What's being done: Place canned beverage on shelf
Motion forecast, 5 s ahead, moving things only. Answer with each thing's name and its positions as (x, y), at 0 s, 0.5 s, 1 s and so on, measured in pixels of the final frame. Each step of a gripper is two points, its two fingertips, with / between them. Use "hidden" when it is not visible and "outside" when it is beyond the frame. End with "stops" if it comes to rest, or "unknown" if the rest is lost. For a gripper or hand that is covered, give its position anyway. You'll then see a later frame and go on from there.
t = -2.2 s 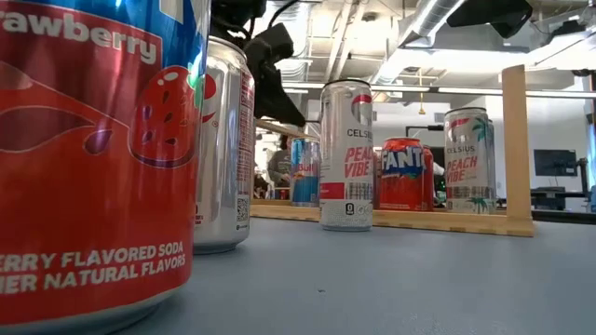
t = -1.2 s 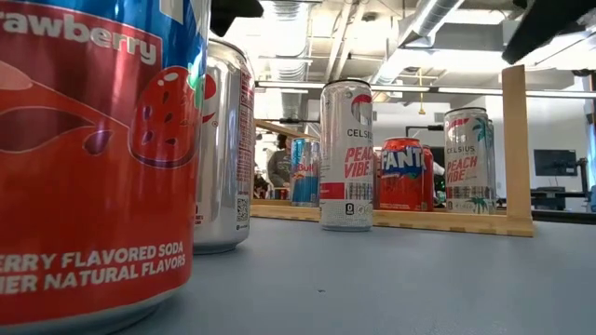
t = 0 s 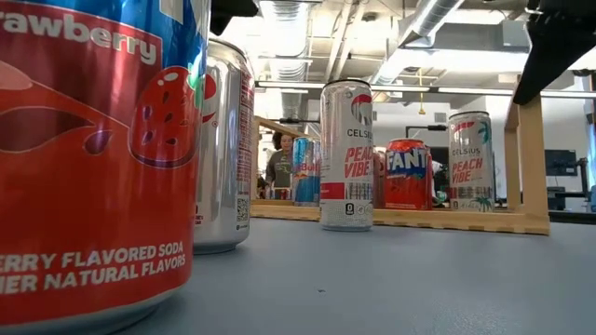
robot's left gripper: (257, 4)/(257, 4) (256, 4)/(256, 4) outside outside outside outside outside outside outside stops
robot's right gripper: (516, 101)/(516, 101) (517, 100)/(517, 100) (487, 75)/(487, 75) outside/(369, 1) (350, 52)/(328, 63) (353, 81)/(328, 89) (350, 96)/(325, 102) (344, 94)/(320, 100) (345, 72)/(321, 82) (351, 86)/(328, 97) (355, 91)/(328, 101)

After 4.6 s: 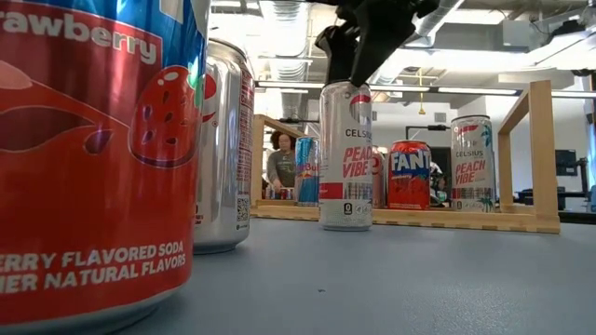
white Celsius Peach Vibe can: (346, 155) (348, 155) (350, 155) (361, 147) (412, 102) (464, 106) (482, 139) (479, 155) stops
robot's right gripper: (352, 86)/(328, 97) (355, 91)/(328, 101) (358, 120)/(331, 125) (363, 119)/(351, 124) (422, 51)/(416, 64) (474, 72)/(470, 79) (482, 111)/(481, 116) (471, 125)/(470, 128) (476, 134)/(475, 136) (475, 131)/(474, 137) (475, 113)/(474, 121)

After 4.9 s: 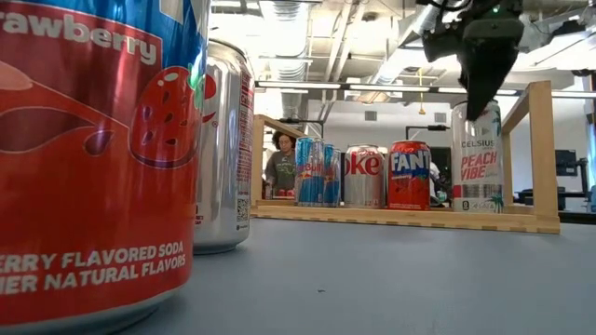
silver Diet Coke can: (204, 145) (204, 145) (204, 145) (204, 145) (204, 145) (204, 145) (204, 145) (204, 145) (213, 146) (223, 146) (235, 148)
robot's left gripper: outside outside outside outside outside (243, 13)/outside (221, 65)/(158, 30) (159, 102)/(84, 72) (180, 128)/(119, 101) (196, 161)/(146, 140) (232, 170)/(190, 156)
robot's right gripper: (474, 120)/(473, 126) (474, 80)/(475, 89) (483, 6)/(478, 29) outside outside outside outside outside (295, 11)/(295, 45) outside/(257, 4) outside/(252, 8)

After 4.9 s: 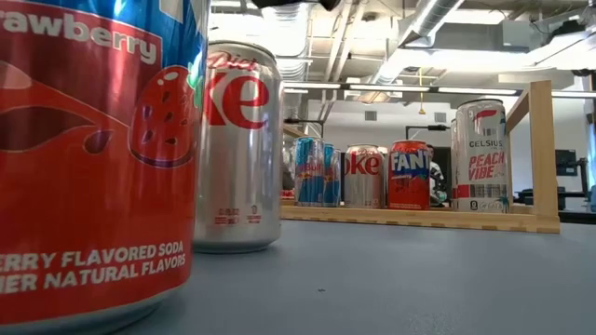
silver Diet Coke can: (232, 147) (247, 150) (263, 153) (278, 155) (278, 155) (279, 155) (279, 155) (299, 150) (353, 136) (353, 153) (358, 172)
robot's left gripper: (225, 174)/(181, 157) (257, 165)/(227, 151) (264, 150)/(235, 131) (263, 153)/(233, 135) (264, 151)/(234, 132) (265, 149)/(235, 131) (266, 149)/(238, 132) (258, 138)/(225, 114) (229, 59)/(193, 25) (221, 40)/(188, 7) (218, 46)/(184, 15)
robot's right gripper: outside/(253, 5) outside/(253, 29) (260, 27)/(272, 69) (265, 80)/(276, 105) (259, 85)/(271, 111) (257, 107)/(272, 129) (261, 111)/(272, 129) (294, 115)/(297, 125) (350, 98)/(354, 106) (344, 131)/(353, 136) (344, 142)/(354, 146)

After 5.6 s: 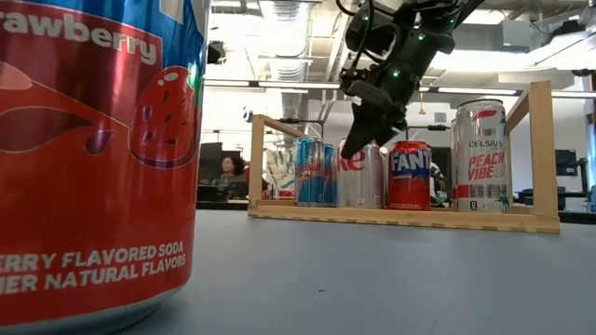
robot's left gripper: (217, 49)/(183, 19) (218, 48)/(185, 17) (218, 48)/(185, 18) (218, 48)/(185, 18) (218, 48)/(185, 18) (218, 48)/(185, 18) (217, 51)/(184, 21) (217, 52)/(183, 22) (215, 63)/(183, 36) (217, 57)/(186, 29) (220, 57)/(190, 31)
robot's right gripper: (348, 155)/(357, 158) (346, 155)/(356, 158) (343, 153)/(353, 156) (346, 155)/(357, 158) (343, 153)/(356, 157) (346, 154)/(354, 156) (348, 156)/(353, 155) (357, 160)/(353, 157) (365, 163)/(355, 159) (366, 147)/(352, 146) (368, 148)/(349, 145)

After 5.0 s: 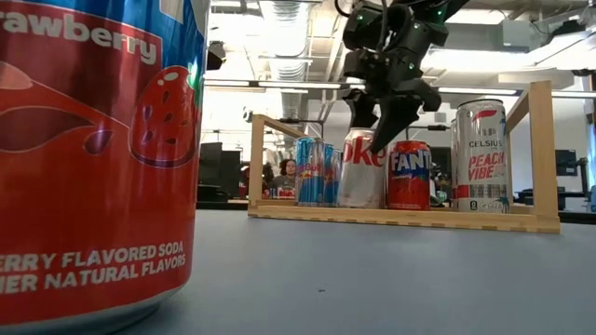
silver Diet Coke can: (363, 170) (359, 173) (352, 172) stops
robot's left gripper: (220, 57)/(190, 31) (222, 57)/(194, 33) (222, 57)/(194, 34) (222, 58)/(194, 34) (223, 49)/(192, 24) (222, 49)/(191, 24) (222, 51)/(191, 26) (225, 55)/(199, 33) (224, 64)/(201, 45) (222, 70)/(199, 52) (220, 73)/(198, 55)
robot's right gripper: (368, 148)/(349, 145) (366, 153)/(346, 148) (358, 154)/(340, 150) (359, 153)/(341, 149) (360, 157)/(343, 152) (362, 154)/(344, 150) (358, 143)/(340, 137) (349, 87)/(334, 91) (326, 136)/(323, 135) (337, 139)/(337, 139) (344, 142)/(344, 142)

